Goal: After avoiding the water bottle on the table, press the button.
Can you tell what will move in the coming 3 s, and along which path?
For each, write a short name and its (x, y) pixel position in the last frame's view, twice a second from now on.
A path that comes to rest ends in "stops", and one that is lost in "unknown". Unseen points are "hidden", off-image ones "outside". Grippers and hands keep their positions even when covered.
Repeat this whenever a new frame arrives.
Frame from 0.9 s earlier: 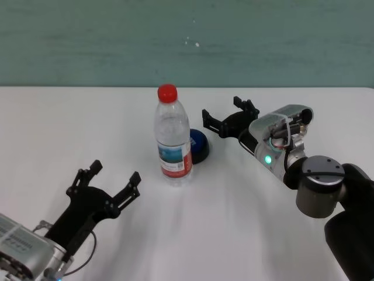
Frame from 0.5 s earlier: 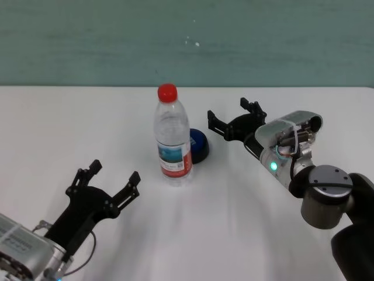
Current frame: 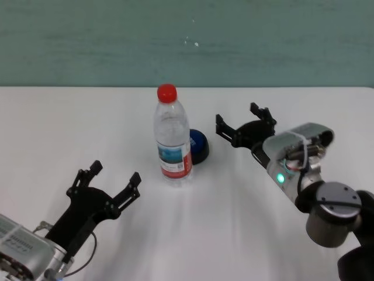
robot's right gripper: (237, 115) (242, 120) (246, 126) (244, 131) (240, 136) (239, 141) (241, 142)

